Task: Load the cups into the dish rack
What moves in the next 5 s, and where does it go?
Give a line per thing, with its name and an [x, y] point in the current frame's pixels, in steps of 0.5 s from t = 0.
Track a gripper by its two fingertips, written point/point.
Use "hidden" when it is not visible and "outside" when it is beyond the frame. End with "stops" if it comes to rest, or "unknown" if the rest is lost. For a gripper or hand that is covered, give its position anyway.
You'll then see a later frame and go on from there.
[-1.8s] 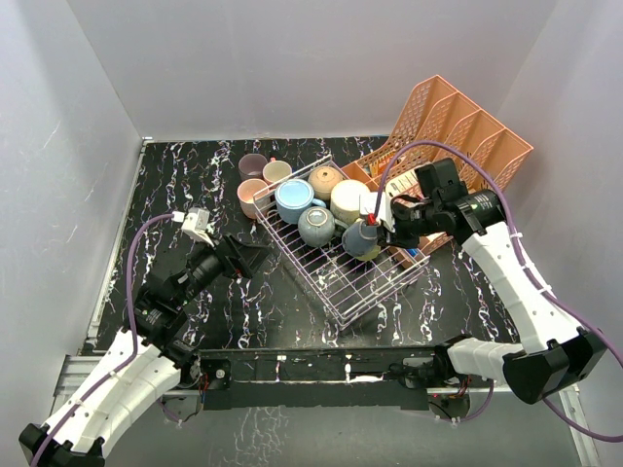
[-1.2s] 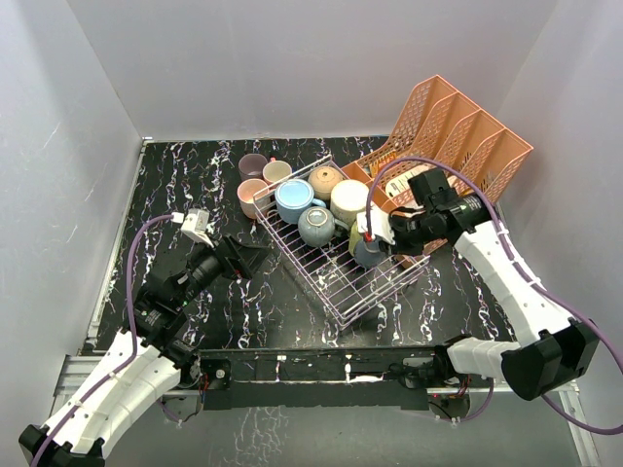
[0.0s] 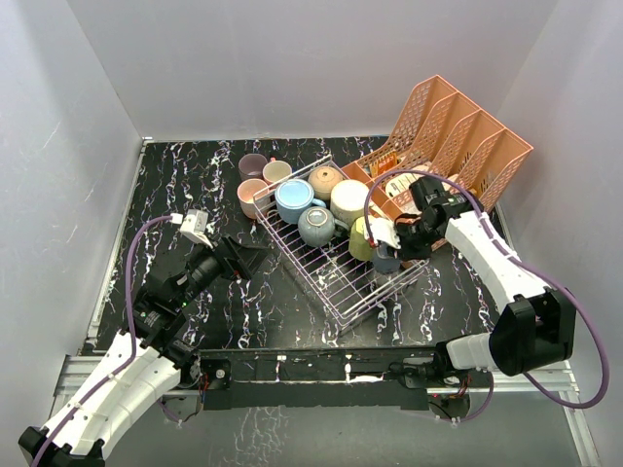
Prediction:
robot's left gripper: [249, 246]/[269, 248] [249, 246]/[270, 248] [250, 246]/[271, 248] [250, 246]/[271, 248] [251, 246]/[272, 248] [251, 245]/[272, 245] [251, 245]/[272, 245] [252, 245]/[273, 245] [251, 245]/[272, 244] [248, 243]/[270, 243] [244, 230]/[270, 232]
robot's right gripper: [402, 259]/[401, 254] [402, 260]/[402, 255] [402, 258]/[401, 248] [404, 258]/[402, 243] [401, 262]/[398, 242] [378, 264]/[378, 252] [374, 266]/[374, 259] [378, 254]/[379, 248] [375, 256]/[377, 249] [365, 254]/[367, 247] [371, 246]/[373, 238]

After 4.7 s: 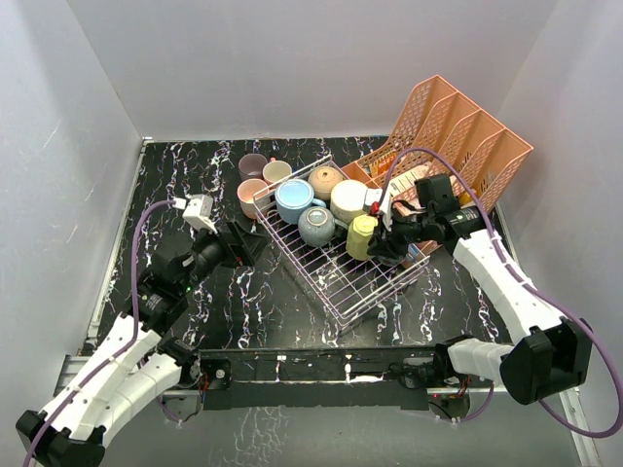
robot's left gripper: [245, 236]/[269, 237] [242, 224]/[271, 227] [239, 204]/[269, 208] [224, 188]/[248, 186] [222, 187]/[232, 182] [225, 190]/[235, 185] [233, 186]/[244, 183] [238, 185]/[246, 185] [237, 191]/[244, 191] [238, 196]/[241, 196] [236, 196]/[238, 196]
robot's right gripper: [366, 252]/[368, 244] [372, 247]/[374, 239] [379, 248]/[380, 241] [385, 250]/[387, 242] stops

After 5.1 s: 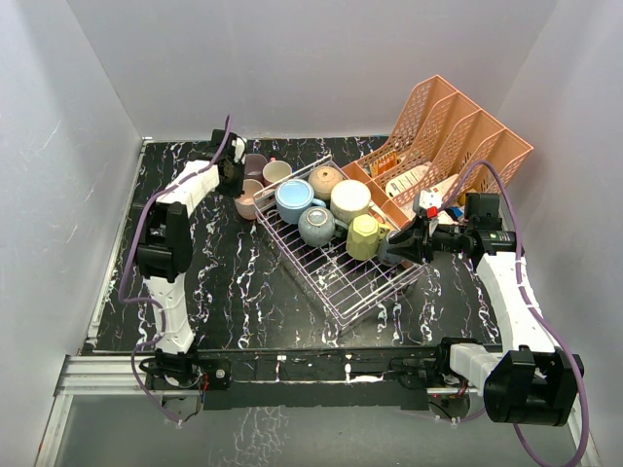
pink mug: [250, 198] [233, 196] [217, 196] [217, 195] [246, 202] [275, 210] [300, 226] [323, 229] [347, 220] [363, 209] [369, 205]
robot's left gripper: [234, 196]/[236, 196] [216, 196]/[218, 196] [197, 196]/[199, 196] [199, 198]/[201, 198] [221, 194]/[222, 194] [258, 199]/[259, 200] [283, 209]/[285, 210] [313, 208]/[315, 211] [336, 194]/[337, 196] [355, 187]/[356, 190] [356, 184]/[358, 186]
robot's right gripper: [386, 248]/[388, 240] [386, 248]/[388, 240] [386, 250]/[388, 242] [386, 250]/[388, 242] [387, 251]/[389, 243] [389, 252]/[391, 243] [390, 248]/[394, 221] [390, 239]/[389, 218] [389, 249]/[386, 238] [389, 247]/[385, 240] [391, 233]/[388, 225]

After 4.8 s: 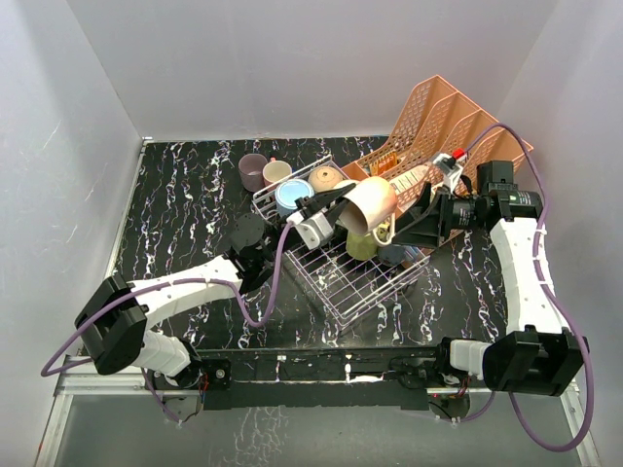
pink mug: [368, 206] [370, 202] [364, 201] [359, 199] [357, 200] [357, 204] [358, 207] [357, 210] [361, 208] stops
robot's left gripper: [357, 186]/[358, 189] [358, 183]/[359, 185] [353, 177]/[355, 180] [344, 180]/[346, 182] [340, 184]/[342, 186] [340, 184]/[342, 187] [343, 190]/[345, 193] [342, 191]/[344, 194] [316, 188]/[334, 210] [279, 194]/[307, 214] [264, 228]/[294, 240]
robot's right gripper: [391, 237]/[388, 227] [391, 225]/[389, 219] [363, 231]/[363, 226] [364, 228]/[359, 227] [364, 229]/[359, 232] [364, 230]/[360, 232] [363, 230]/[359, 234] [361, 233]/[360, 234] [364, 232]/[363, 233] [366, 232]/[366, 232] [367, 225]/[367, 222]

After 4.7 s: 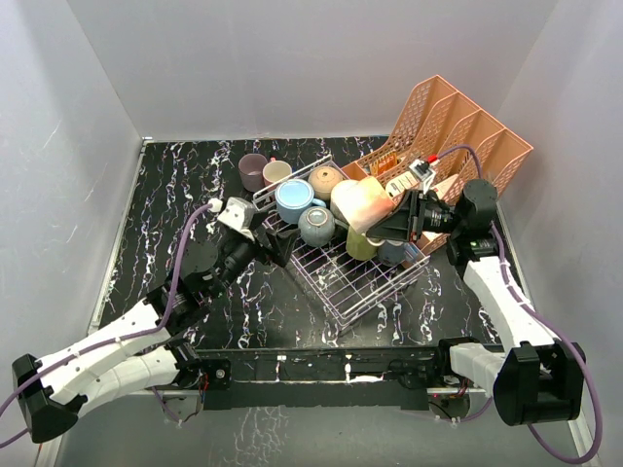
pink mug: [365, 205] [361, 213] [357, 220] [339, 237] [335, 242] [331, 247] [330, 248] [329, 249] [330, 252] stops
robot's left gripper: [270, 213]/[299, 228] [261, 232]/[291, 243] [255, 237]/[285, 245] [252, 240]/[282, 247] stops
robot's right gripper: [366, 231]/[366, 230] [368, 227]/[369, 224] [366, 235]/[367, 231] [352, 249]/[352, 244] [348, 253]/[348, 248] [347, 258]/[347, 253] [347, 259]/[348, 254] [345, 260]/[347, 256] [345, 263]/[347, 259] stops

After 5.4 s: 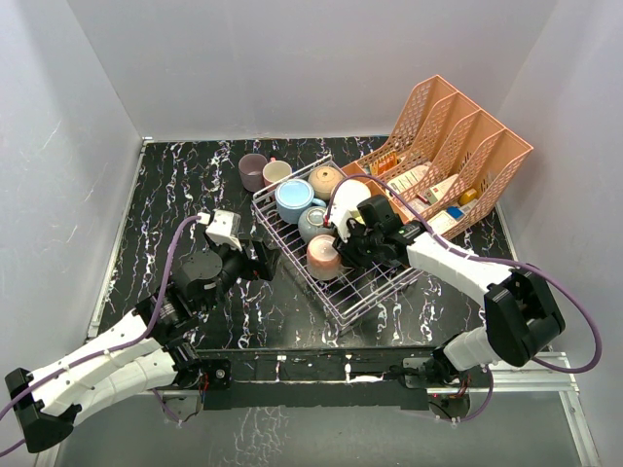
pink mug: [325, 257] [327, 257] [330, 259] [328, 262] [328, 262] [328, 262] [330, 259] [336, 253] stops
robot's right gripper: [343, 262]/[346, 256] [347, 259]/[349, 254] [348, 261]/[353, 252] [351, 262]/[356, 248] [337, 262]/[335, 246] [316, 281]/[315, 279] [319, 268]/[318, 266] [323, 262]/[323, 260] [319, 266]/[318, 260] [334, 253]/[334, 247] [346, 252]/[346, 245]

